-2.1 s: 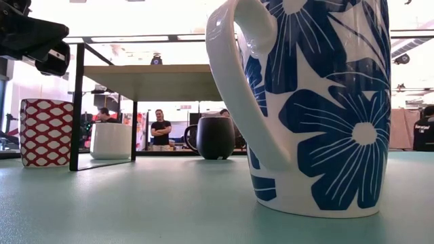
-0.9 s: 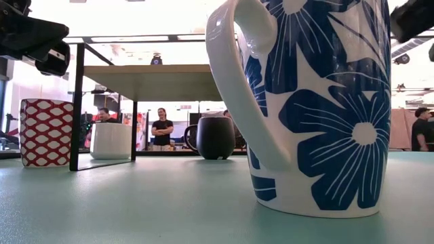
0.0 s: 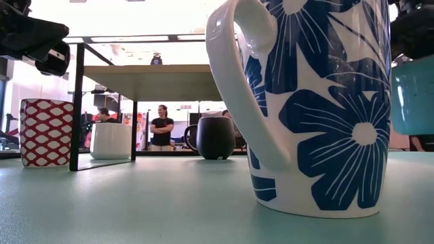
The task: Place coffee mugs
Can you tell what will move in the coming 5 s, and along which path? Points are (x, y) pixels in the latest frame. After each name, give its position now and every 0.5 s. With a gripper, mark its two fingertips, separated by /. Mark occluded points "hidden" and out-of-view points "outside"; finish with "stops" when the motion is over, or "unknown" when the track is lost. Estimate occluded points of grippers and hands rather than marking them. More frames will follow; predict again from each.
teal mug: (422, 96) (414, 92) hidden hidden hidden hidden hidden hidden hidden hidden hidden
robot's right gripper: outside outside (418, 101)/(418, 101) (377, 104)/(377, 104) (353, 128)/(353, 128) (324, 132)/(324, 132) (301, 132)/(301, 132) (284, 134)/(284, 134) (272, 132)/(273, 132) (281, 130)/(284, 131) (284, 140)/(285, 140)

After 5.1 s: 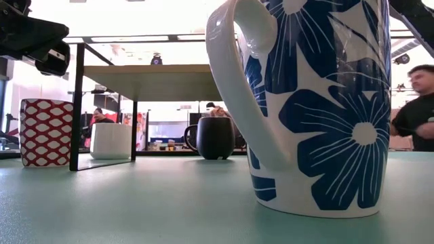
teal mug: hidden hidden hidden hidden (241, 46) (237, 47) (231, 48) (225, 49) (222, 49) (220, 51) (218, 51)
robot's right gripper: (284, 140)/(284, 140) (267, 122)/(267, 122) (256, 87)/(256, 87) (241, 69)/(241, 69) (229, 58)/(229, 58) (226, 54)/(225, 54) (224, 52)/(223, 52) (218, 50)/(216, 50) (214, 49)/(213, 49) (214, 52)/(212, 52) (208, 51)/(203, 50)

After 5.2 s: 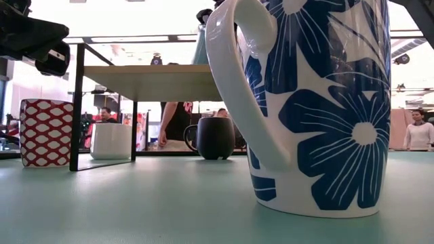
teal mug: (217, 50) (214, 49) (201, 53) (204, 53) (206, 52) (212, 52) (224, 53) (236, 53) (242, 53) stops
robot's right gripper: (209, 53)/(203, 53) (200, 48)/(194, 46) (199, 42)/(194, 41) (209, 23)/(206, 28) (211, 53)/(210, 55) (216, 56)/(216, 56) (237, 51)/(236, 52) (253, 46)/(252, 47) (262, 46)/(261, 46) (256, 34)/(255, 35) (249, 2)/(248, 4)

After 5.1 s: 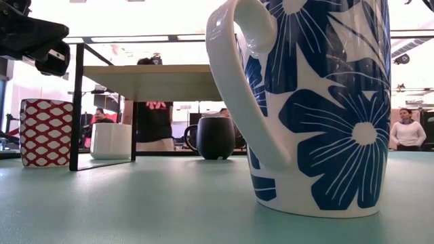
blue floral mug: (309, 100) (309, 100) (309, 100) (309, 100) (309, 100) (309, 100) (302, 81) (290, 48) (278, 16) (268, 13) (257, 18)
robot's right gripper: outside outside outside outside outside/(310, 15) outside/(337, 42) (355, 71)/(352, 73) (349, 1)/(349, 1) outside outside (257, 6)/(257, 6)

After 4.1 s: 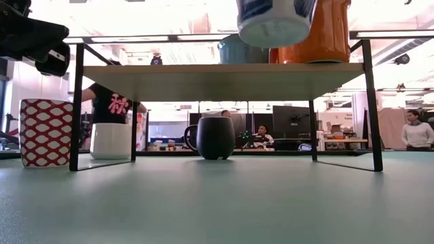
blue floral mug: (276, 9) (266, 14) (255, 19) (245, 23) (248, 25) stops
robot's right gripper: outside outside (258, 3)/(258, 3) (272, 8)/(271, 8) (274, 15)/(271, 16) (273, 15)/(271, 16) (276, 15)/(268, 16) outside/(268, 1) outside (257, 8)/(256, 10) (271, 15)/(269, 16)

